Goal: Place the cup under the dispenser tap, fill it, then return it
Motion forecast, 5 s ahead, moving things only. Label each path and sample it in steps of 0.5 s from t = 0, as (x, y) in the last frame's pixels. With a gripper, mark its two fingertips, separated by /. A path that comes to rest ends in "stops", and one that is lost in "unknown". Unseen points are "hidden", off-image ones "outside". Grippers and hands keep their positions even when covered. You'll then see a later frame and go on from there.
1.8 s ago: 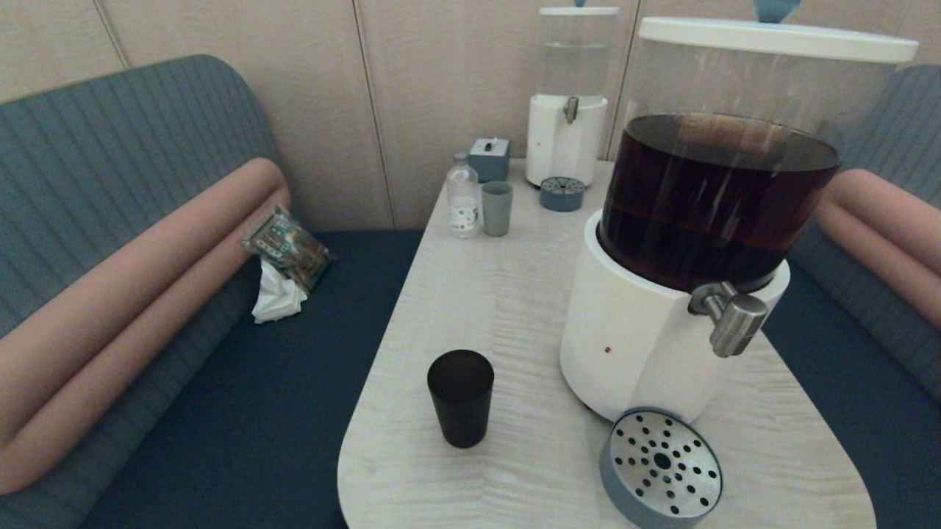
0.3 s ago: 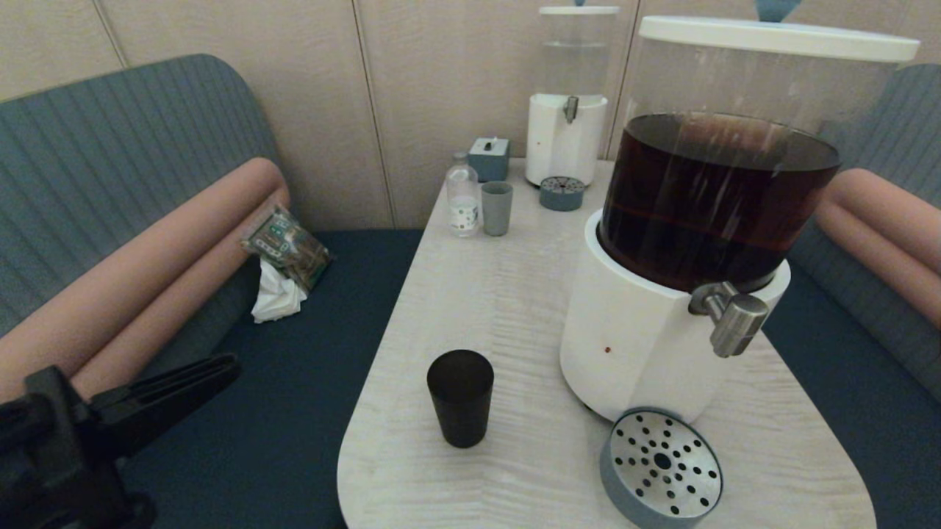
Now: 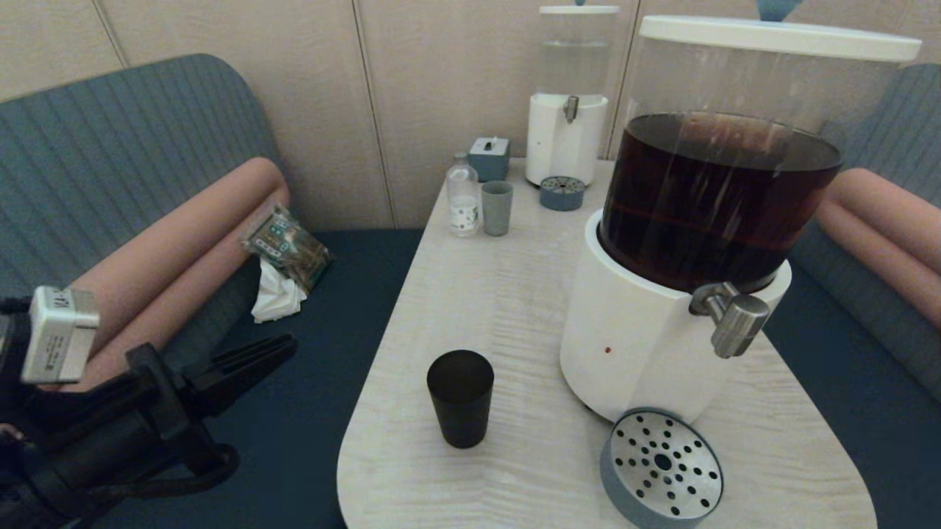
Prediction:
black cup: (462, 398) (462, 398) (462, 398) (462, 398) (462, 398) (463, 393) (464, 387) (464, 382) (464, 377) (493, 376) (556, 380)
left gripper: (288, 336)/(296, 345) (322, 382)/(339, 399) (346, 408)/(378, 451) (376, 400)/(407, 450) (406, 392)/(435, 450) (426, 381)/(453, 438) (446, 370)/(472, 425) (459, 364)/(483, 415) (461, 367)/(481, 410) (490, 371)/(510, 410) (552, 375)/(576, 418)

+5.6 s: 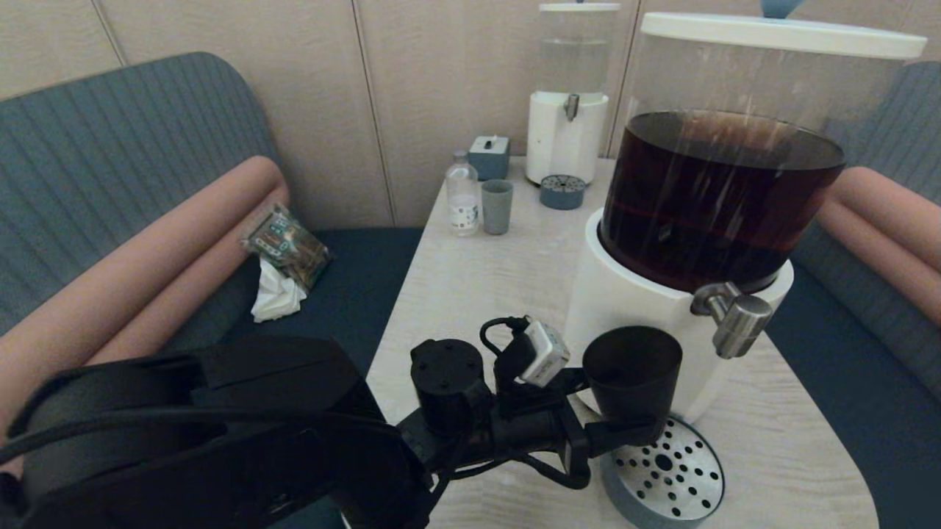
black cup: (632, 385) (651, 407) (663, 415) (674, 418) (682, 419) (685, 420) stops
left gripper: (626, 381)/(656, 426) (644, 400)/(677, 449) (655, 407)/(686, 458) (665, 408)/(689, 462) (671, 408)/(692, 464) (671, 404)/(698, 468) (657, 412)/(704, 496) (599, 406)/(661, 501) (492, 333)/(534, 370) (268, 187)/(284, 199) outside

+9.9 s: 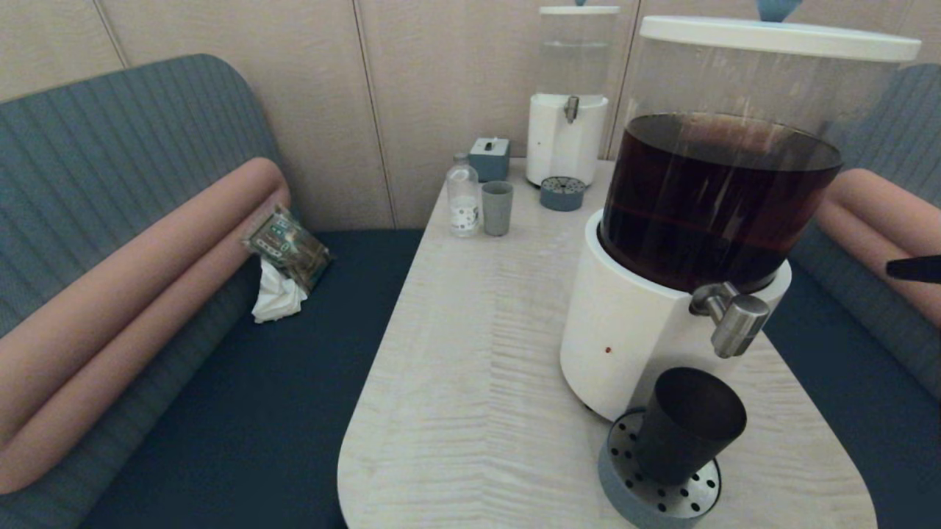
right gripper: (887, 264)/(888, 272) (788, 281)/(790, 287) (740, 278)/(741, 284) (730, 281)/(731, 287) (725, 285)/(726, 291) (720, 288)/(722, 296) (719, 294)/(720, 301) (718, 299)/(719, 307) (713, 289)/(715, 297) (712, 283)/(713, 290) (708, 282)/(709, 289)

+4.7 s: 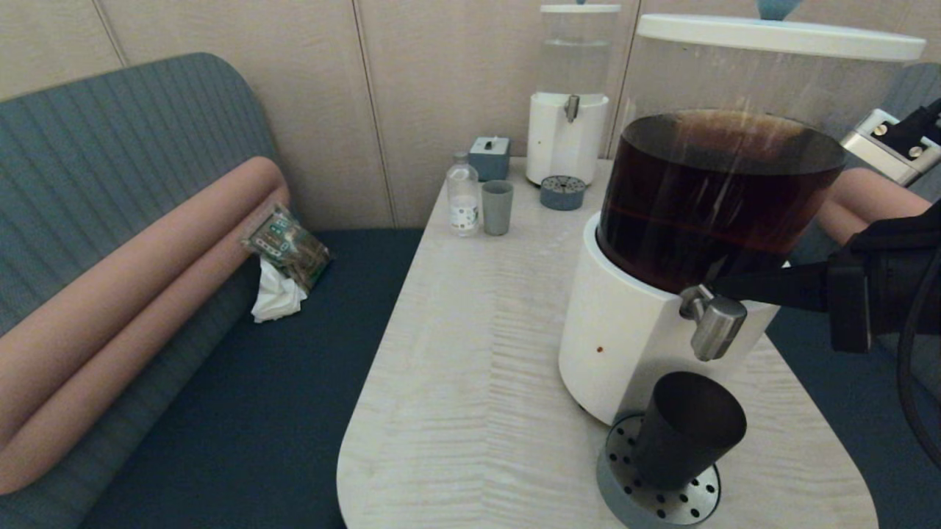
right gripper: (710, 282)/(712, 289) (706, 282)/(708, 289) (708, 282)/(709, 289) (724, 279)/(725, 287) (751, 275)/(753, 282) (720, 284)/(721, 292) (706, 289)/(707, 296) (693, 281)/(695, 290) (687, 272)/(688, 281) (682, 269)/(684, 278) (704, 259)/(705, 267)

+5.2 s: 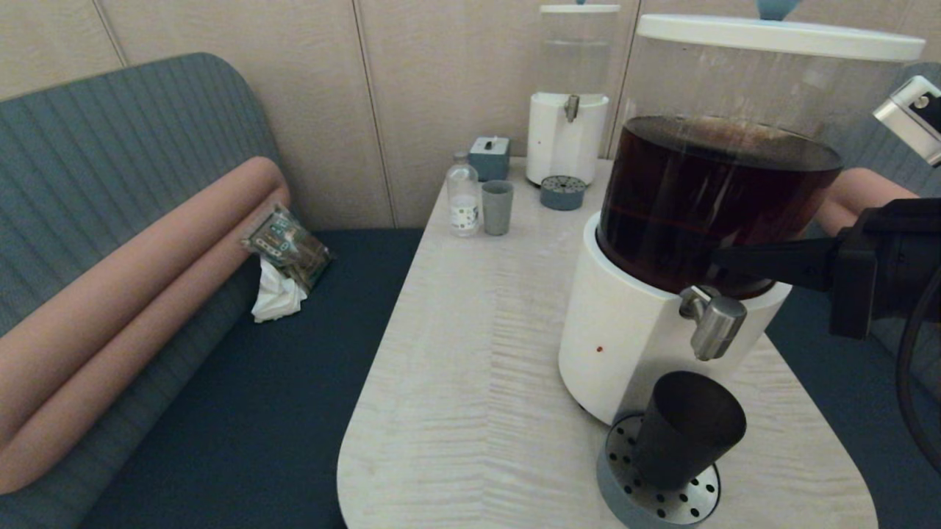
right gripper: (713, 254)/(715, 263) (732, 260)/(734, 269) (788, 266)/(790, 273) (923, 288)/(925, 297) outside outside outside outside outside outside outside

